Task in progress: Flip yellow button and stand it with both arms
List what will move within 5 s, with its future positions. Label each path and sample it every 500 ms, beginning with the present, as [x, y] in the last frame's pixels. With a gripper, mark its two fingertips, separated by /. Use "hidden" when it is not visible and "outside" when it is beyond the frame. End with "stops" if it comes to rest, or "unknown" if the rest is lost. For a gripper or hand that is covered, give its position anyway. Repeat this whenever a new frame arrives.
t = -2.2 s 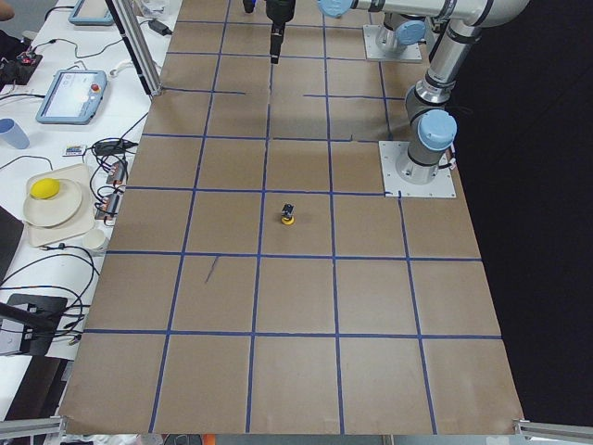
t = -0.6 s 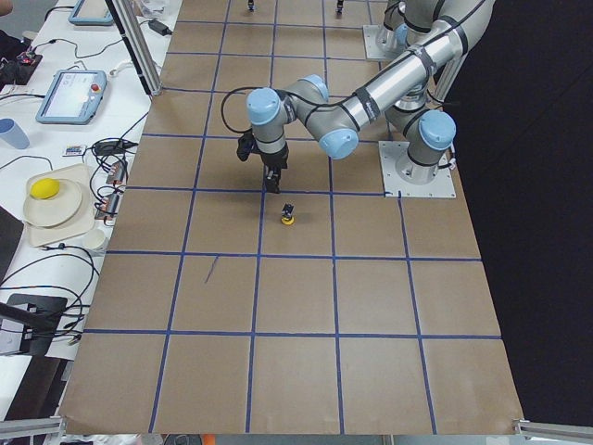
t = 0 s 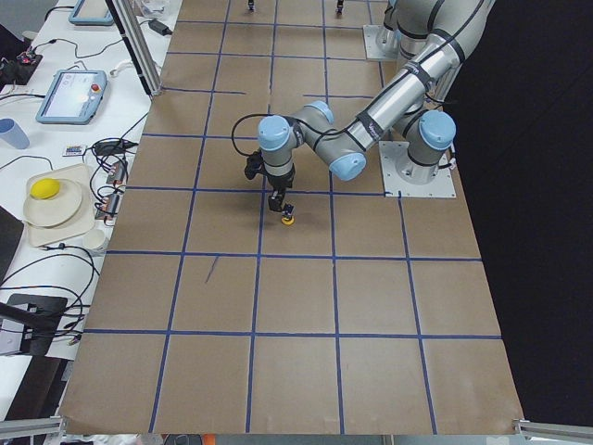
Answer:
yellow button with black body: [287, 214] [287, 214] [287, 214] [287, 201] [284, 145] [281, 88] [281, 41] [283, 18] hidden hidden hidden
robot's left gripper: [280, 211]/[289, 189] [281, 218]/[291, 197] [285, 223]/[296, 203] [286, 217]/[291, 208] [277, 188]/[282, 179] [275, 123]/[277, 112] [278, 67]/[279, 55] [284, 25]/[284, 13] [286, 6]/outside outside outside

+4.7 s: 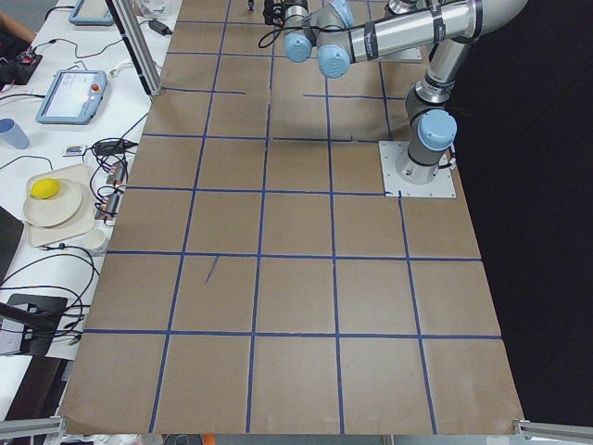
robot's left gripper: outside outside outside outside outside outside outside [288, 26]/outside [276, 66]/[278, 38] [269, 76]/[273, 52] [273, 67]/[276, 45]

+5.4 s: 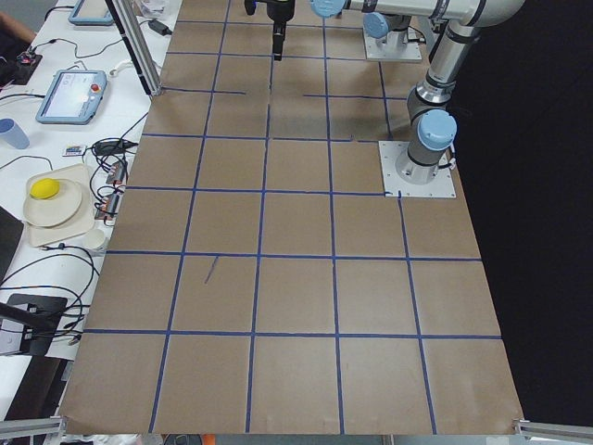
robot's right gripper: outside outside outside outside [303, 1]/[301, 2] [302, 5]/[301, 6] [300, 9]/[299, 10] [303, 7]/[294, 10] outside outside outside

